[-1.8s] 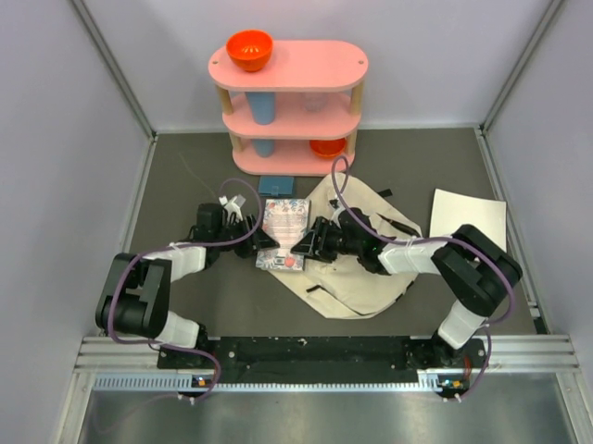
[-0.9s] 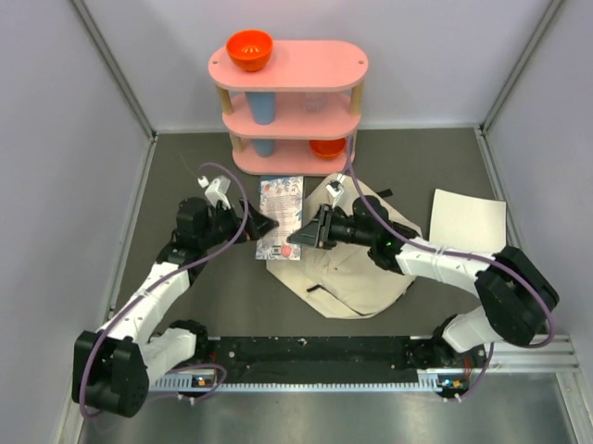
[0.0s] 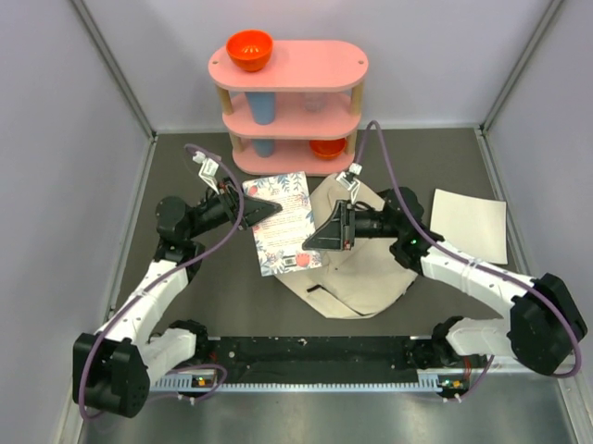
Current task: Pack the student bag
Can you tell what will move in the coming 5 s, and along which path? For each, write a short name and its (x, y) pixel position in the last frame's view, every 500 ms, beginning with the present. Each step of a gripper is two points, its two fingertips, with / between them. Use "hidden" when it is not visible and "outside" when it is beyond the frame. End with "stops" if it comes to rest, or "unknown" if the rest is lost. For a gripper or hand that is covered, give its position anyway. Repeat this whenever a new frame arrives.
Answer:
floral cover book: (283, 224) (285, 217) (286, 211) (293, 209) (298, 208) (315, 205) (374, 206) (458, 211) (511, 214) (500, 213) (489, 214)
robot's left gripper: (278, 201)/(280, 204) (272, 200)/(274, 200) (266, 195)/(268, 193) (286, 197)/(287, 195) (289, 195)/(290, 194) (291, 196)/(292, 192) (294, 214)/(317, 217) (370, 246)/(393, 271) (396, 267)/(415, 294) (384, 264)/(405, 288) (376, 270)/(378, 273)
robot's right gripper: (303, 244)/(303, 243) (312, 215)/(325, 217) (320, 229)/(329, 234) (307, 226)/(313, 231) (304, 228)/(307, 231) (307, 225)/(308, 226) (384, 221)/(388, 223) (466, 225)/(471, 229) (496, 230)/(501, 235) (482, 229)/(488, 233) (473, 229)/(478, 233)

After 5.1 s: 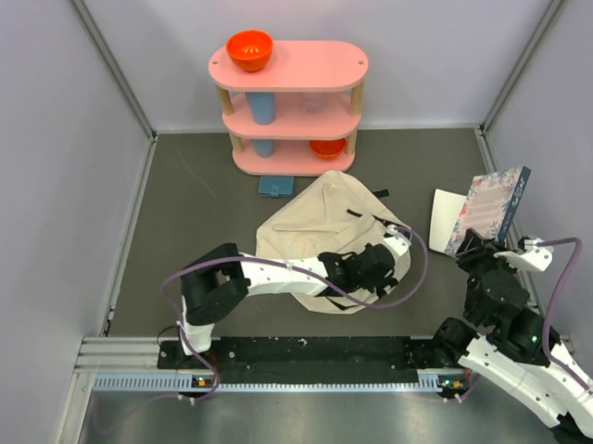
floral cover book: (487, 214) (460, 214) (443, 214) (441, 215) (429, 225) (403, 236) (372, 243) (344, 247) (334, 241) (325, 236) (314, 233)
robot's left gripper: (373, 269)/(375, 271) (350, 257)/(350, 257) (358, 255)/(362, 259) (362, 262)/(362, 262) (334, 216)/(334, 216) (330, 194)/(330, 194) (336, 197)/(336, 197) (335, 199)/(335, 199) (330, 201)/(330, 201) stops
robot's right gripper: (473, 229)/(478, 233) (445, 229)/(450, 231) (436, 230)/(441, 233) (435, 232)/(441, 234) (419, 240)/(424, 241) (413, 267)/(416, 268) (371, 278)/(375, 279) (344, 253)/(347, 256) (339, 254)/(342, 257) (320, 234)/(322, 237) (308, 224)/(316, 231)

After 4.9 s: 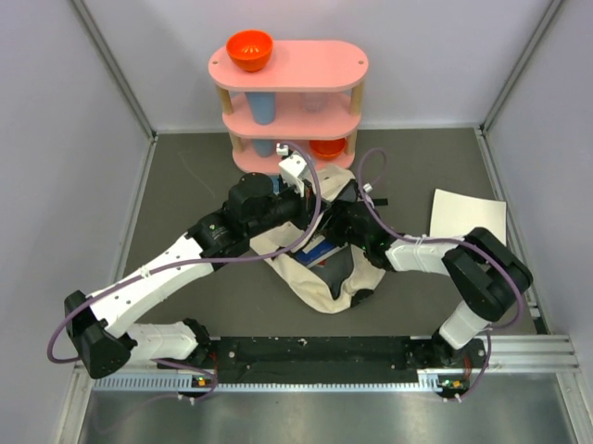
floral cover book: (313, 233) (318, 237) (323, 243) hidden hidden hidden hidden hidden hidden hidden hidden
cream canvas backpack: (322, 240) (325, 242) (328, 243) (329, 243) (330, 243) (329, 243) (322, 247) (316, 250) (313, 250) (313, 250) (298, 257)
robot's left gripper: (329, 203)/(329, 203) (328, 212)/(328, 212) (329, 218)/(329, 218) (332, 251)/(349, 264) (284, 241)/(313, 248) (265, 273)/(294, 270) (272, 280)/(298, 275) (251, 244)/(276, 235) (230, 231)/(258, 225) (249, 238)/(275, 235) (258, 229)/(284, 227)
robot's right gripper: (309, 224)/(313, 228) (324, 236)/(343, 247) (360, 238)/(381, 248) (394, 231)/(421, 245) (391, 228)/(420, 241) (380, 234)/(407, 246) (379, 244)/(380, 245) (344, 272)/(350, 275) (370, 239)/(394, 249) (363, 242)/(385, 254) (330, 267)/(348, 277)

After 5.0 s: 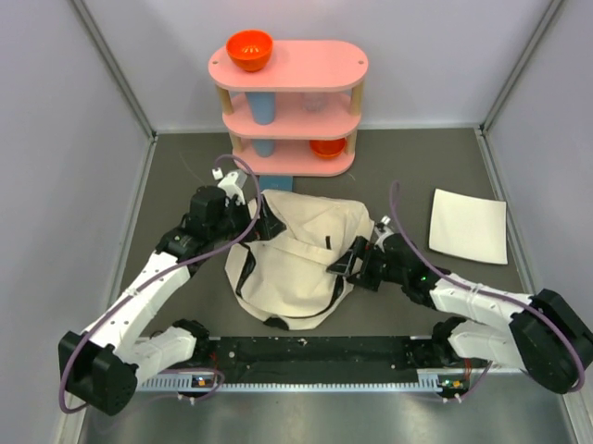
robot's left gripper: (258, 228)/(284, 226) (255, 221)/(282, 221) (320, 250)/(342, 260) (338, 262)/(358, 268) (333, 268)/(352, 272) (329, 267)/(349, 271) (325, 277)/(343, 280) (324, 274)/(340, 275) (329, 260)/(335, 259) (333, 254)/(333, 254) (348, 256)/(348, 256)
robot's right gripper: (328, 268)/(346, 278) (333, 248)/(353, 255) (388, 231)/(410, 249) (382, 242)/(404, 258) (381, 243)/(402, 259) (378, 242)/(399, 258) (376, 242)/(397, 258) (375, 243)/(396, 259) (374, 245)/(396, 261) (366, 249)/(387, 264) (359, 245)/(378, 261)

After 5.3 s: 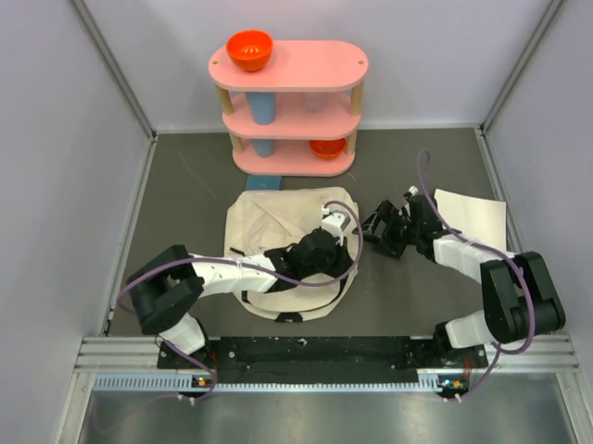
robot's left gripper: (353, 263)/(353, 263) (334, 256)/(355, 262) (335, 250)/(354, 270) (333, 245)/(343, 260) (333, 255)/(341, 270) (331, 259)/(338, 270) (332, 262)/(332, 262) (340, 265)/(340, 265) (341, 268)/(341, 268) (342, 267)/(342, 267) (341, 279)/(341, 279)
robot's right gripper: (354, 231)/(372, 247) (354, 231)/(372, 247) (355, 240)/(373, 255) (356, 243)/(374, 258) (356, 244)/(374, 259) (356, 244)/(374, 259) (356, 244)/(374, 259) (347, 240)/(365, 255) (339, 235)/(357, 249) (343, 238)/(344, 238) (343, 236)/(343, 236)

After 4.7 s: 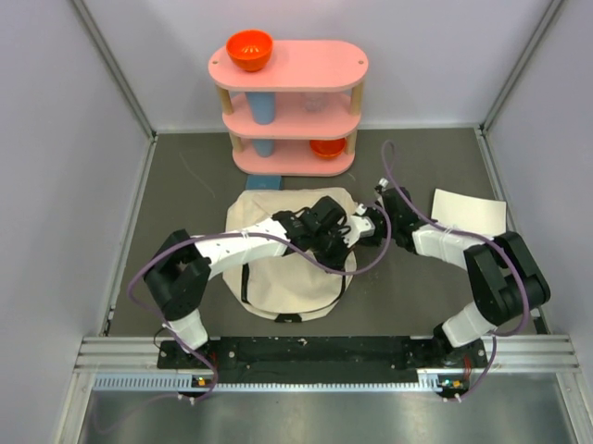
cream canvas backpack: (290, 252) (290, 253) (290, 255) (290, 255) (290, 255) (290, 254) (289, 252) (289, 250) (298, 242) (304, 243) (303, 243)
robot's left gripper: (342, 270)/(342, 270) (337, 278)/(337, 278) (337, 290)/(337, 290) (337, 289)/(337, 289) (337, 289)/(337, 289) (337, 286)/(337, 286) (334, 282)/(334, 282) (335, 286)/(335, 286) (314, 313)/(314, 313) (299, 285)/(325, 299) (283, 286)/(310, 291)
robot's right gripper: (343, 237)/(343, 237) (342, 235)/(342, 235) (351, 223)/(368, 232) (339, 261)/(358, 265) (335, 265)/(345, 267) (343, 259)/(343, 259) (341, 250)/(341, 250) (341, 245)/(341, 245) (354, 223)/(354, 223) (365, 211)/(386, 224) (362, 233)/(377, 235)

